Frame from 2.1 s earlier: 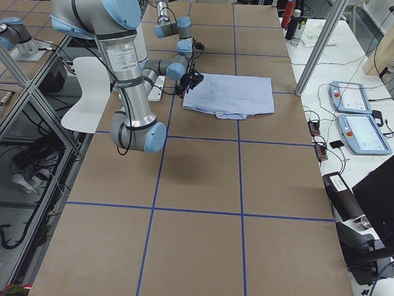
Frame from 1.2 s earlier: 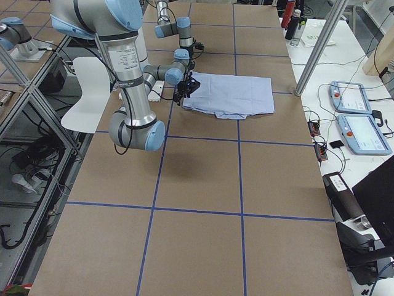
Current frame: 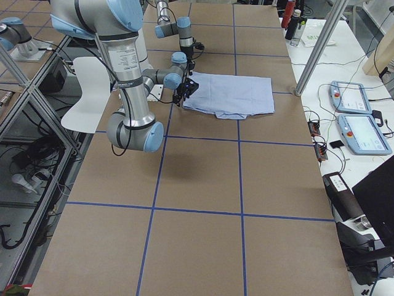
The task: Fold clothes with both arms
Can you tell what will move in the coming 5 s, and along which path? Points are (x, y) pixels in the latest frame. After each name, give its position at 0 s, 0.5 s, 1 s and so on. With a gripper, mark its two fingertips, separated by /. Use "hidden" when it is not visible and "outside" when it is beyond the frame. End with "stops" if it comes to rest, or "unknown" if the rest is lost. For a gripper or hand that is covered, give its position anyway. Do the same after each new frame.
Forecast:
light blue shirt: (228, 96) (228, 96) (228, 96) (229, 95) (229, 95) (229, 95) (222, 94) (212, 92) (208, 92) (206, 92) (204, 92)
robot's left gripper: (191, 75)/(191, 75) (191, 75)/(191, 75) (191, 75)/(191, 75) (191, 75)/(191, 75) (191, 75)/(192, 75) (192, 74)/(192, 74) (187, 66)/(187, 66) (173, 62)/(173, 63) (163, 53)/(164, 53) (166, 50)/(166, 50) (189, 52)/(189, 52)
robot's right gripper: (188, 98)/(179, 106) (188, 99)/(180, 107) (188, 99)/(180, 107) (187, 101)/(181, 106) (186, 102)/(185, 103) (188, 98)/(188, 99) (182, 94)/(182, 94) (168, 83)/(168, 84) (158, 76)/(157, 76) (167, 72)/(166, 73) (189, 72)/(188, 73)

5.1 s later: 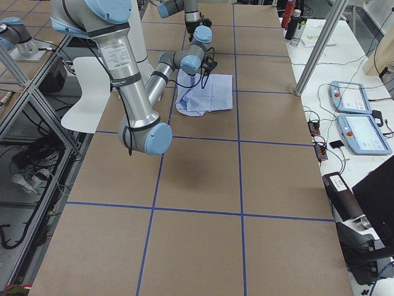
light blue shirt: (203, 92) (205, 92) (207, 92) (209, 92) (210, 91) stops
robot's left gripper: (195, 54)/(196, 54) (209, 61)/(209, 61) (216, 64)/(216, 64) (221, 62)/(221, 62) (224, 65)/(225, 66) (227, 70)/(228, 70) (228, 71)/(228, 71) (228, 71)/(229, 71) (236, 60)/(242, 62) (233, 54)/(239, 55) (222, 60)/(224, 60)
robot's right gripper: (193, 75)/(192, 75) (202, 84)/(202, 84) (210, 85)/(209, 85) (218, 85)/(218, 85) (225, 88)/(225, 88) (229, 90)/(229, 91) (229, 93)/(229, 94) (229, 91)/(228, 93) (236, 84)/(229, 94) (228, 81)/(221, 93) (215, 78)/(209, 90)

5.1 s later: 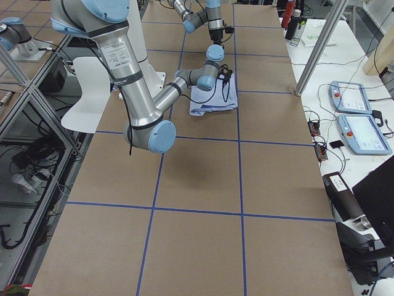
robot's left gripper: (219, 62)/(220, 62) (207, 70)/(207, 70) (205, 72)/(205, 72) (206, 74)/(206, 74) (207, 75)/(207, 75) (206, 74)/(206, 74) (201, 75)/(201, 75) (204, 66)/(205, 67) (220, 46)/(223, 49) (234, 24)/(234, 29) (235, 0)/(231, 7)
robot's right gripper: (213, 78)/(208, 89) (210, 80)/(206, 89) (203, 88)/(201, 93) (199, 95)/(197, 99) (200, 97)/(197, 101) (200, 96)/(198, 101) (202, 96)/(199, 101) (217, 91)/(211, 101) (235, 99)/(231, 113) (245, 124)/(247, 139) (242, 160)/(248, 179)

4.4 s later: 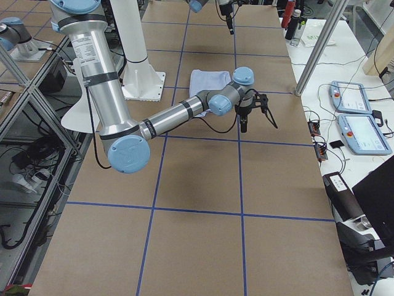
robot's left gripper: (233, 27)/(233, 31) (235, 3)/(232, 10) outside outside outside outside outside outside stops
robot's right gripper: (245, 121)/(246, 135) (244, 155)/(249, 173) (230, 195)/(238, 217) (223, 205)/(230, 228) (227, 205)/(233, 228) (232, 194)/(234, 216) (232, 187)/(231, 209) (228, 190)/(228, 212) (222, 196)/(221, 219) stops

